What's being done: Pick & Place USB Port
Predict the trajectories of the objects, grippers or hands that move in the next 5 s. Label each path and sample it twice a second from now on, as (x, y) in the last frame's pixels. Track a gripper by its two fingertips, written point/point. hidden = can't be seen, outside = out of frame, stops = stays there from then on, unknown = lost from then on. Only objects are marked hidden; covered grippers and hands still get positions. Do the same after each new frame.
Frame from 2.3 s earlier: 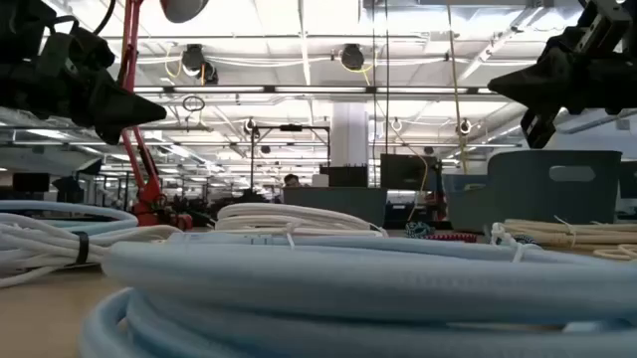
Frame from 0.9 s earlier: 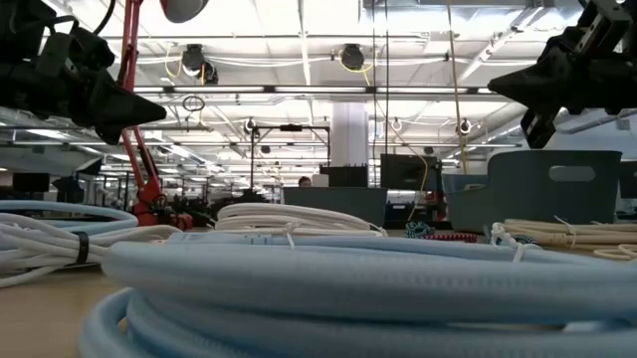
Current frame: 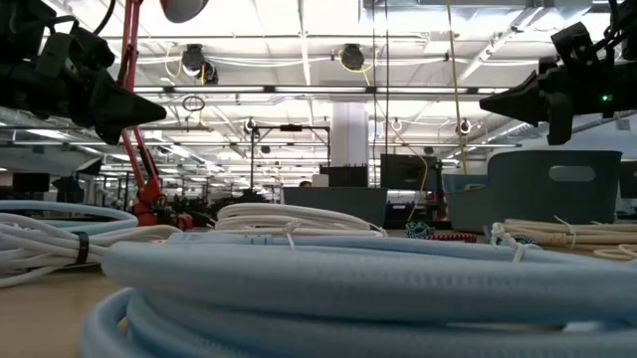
robot's left gripper: (180, 99)/(179, 97) (180, 99)/(179, 97) (181, 32)/(180, 29) (176, 14)/(174, 10) (178, 20)/(176, 16) (178, 22)/(177, 18) outside outside outside (186, 60)/(186, 57) (217, 103)/(218, 100)
robot's right gripper: (483, 111)/(483, 111) (482, 110)/(482, 110) (503, 34)/(503, 34) outside outside outside outside outside outside (441, 44)/(448, 66) (410, 64)/(420, 94)

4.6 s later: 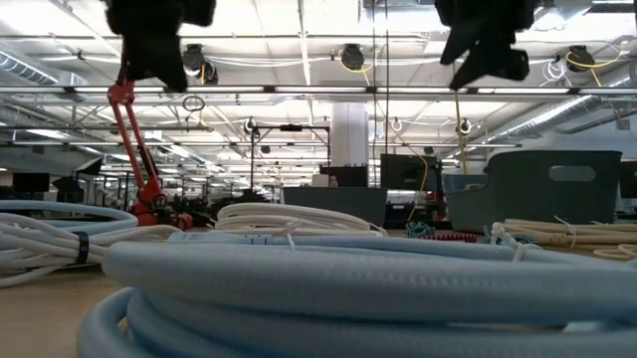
robot's left gripper: (200, 74)/(201, 71) (218, 103)/(218, 101) (249, 82)/(250, 79) stops
robot's right gripper: (444, 61)/(453, 82) (407, 53)/(415, 85) outside/(389, 5) (398, 20)/(401, 55) (481, 57)/(479, 97) (526, 28)/(517, 65) (625, 148)/(601, 160) (612, 216)/(594, 216) (595, 224)/(582, 222) (587, 204)/(576, 202) (592, 235)/(582, 228)

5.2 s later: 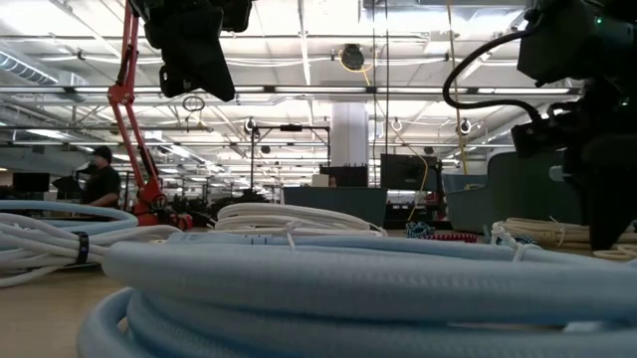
thick beige cable coil: (576, 234) (565, 215) (474, 117) (477, 98) (503, 139) (525, 168) (537, 166) (538, 166) (538, 171) (538, 189) (538, 191)
robot's left gripper: (246, 81)/(247, 78) (246, 80)/(247, 78) (250, 80)/(251, 78) (250, 76)/(250, 73) (238, 67)/(238, 63) (229, 60)/(229, 56) stops
robot's right gripper: (603, 249)/(597, 242) (619, 257)/(619, 256) (463, 98)/(464, 101) (461, 98)/(463, 99) (486, 151)/(488, 150) (518, 172)/(519, 172) (534, 160)/(534, 160) (537, 159)/(537, 159) (535, 159)/(536, 159) (536, 159)/(537, 159) (583, 147)/(585, 146)

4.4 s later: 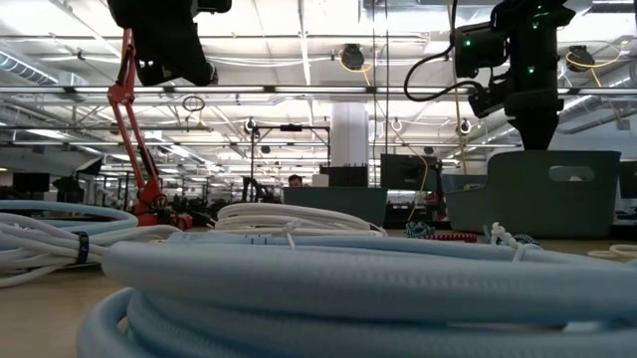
grey bin with handle slot: (539, 195) (539, 195) (539, 195) (539, 195) (544, 195) (552, 194) stops
robot's left gripper: (224, 64)/(224, 61) (226, 64)/(226, 60) (232, 66)/(232, 63) (228, 63)/(228, 60) (219, 62)/(219, 58) (223, 62)/(223, 58) (227, 62)/(228, 59) (236, 66)/(237, 63) (288, 40)/(289, 35) (301, 33)/(303, 29) (311, 19)/(313, 14)
robot's right gripper: (534, 160)/(536, 159) (585, 148)/(588, 145) (571, 151)/(571, 151) (558, 168)/(558, 168) (583, 186)/(583, 186) (573, 197)/(573, 197) (531, 163)/(531, 163) (458, 79)/(458, 79) outside outside outside

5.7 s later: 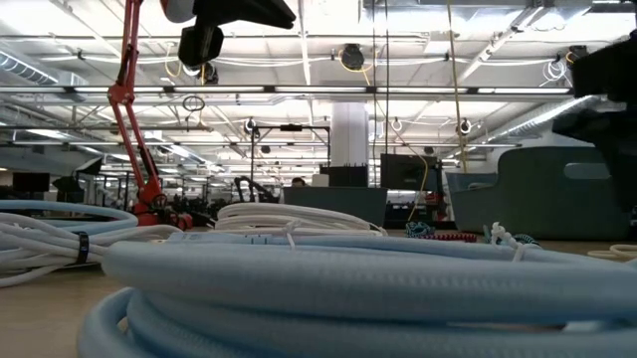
thin cream cable coil: (629, 254) (622, 237) (603, 196) (473, 175) (343, 154) (335, 177) (339, 183) hidden hidden hidden hidden
robot's left gripper: (306, 10)/(307, 5) (306, 10)/(308, 6) (306, 14)/(308, 10) (303, 14)/(305, 9) outside (209, 5)/(210, 2) (206, 6)/(207, 2) (204, 3)/outside outside outside outside
robot's right gripper: outside/(630, 200) outside outside (418, 116)/(418, 116) (345, 146)/(345, 146) (336, 170)/(336, 170) (346, 175)/(346, 175) (339, 173)/(339, 172) (337, 154)/(338, 152) (349, 63)/(351, 67) (425, 17)/(416, 32)

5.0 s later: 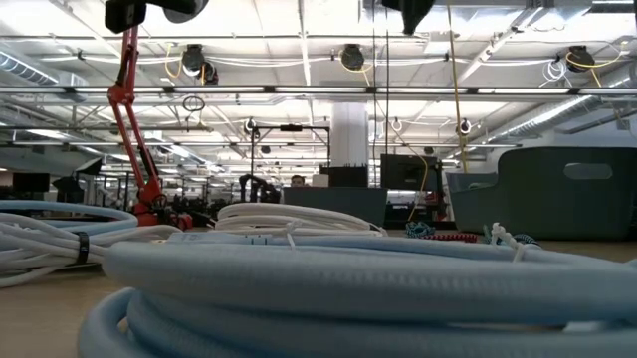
grey cable bundle: hidden hidden hidden hidden hidden (513, 139) (451, 87) hidden hidden hidden hidden
red and black cord: (449, 238) (449, 238) (449, 238) (449, 238) (441, 237) (421, 236) (413, 236) stops
robot's right gripper: (425, 17)/(416, 32) outside/(559, 29) outside outside outside outside (418, 8)/(418, 10) outside outside outside outside

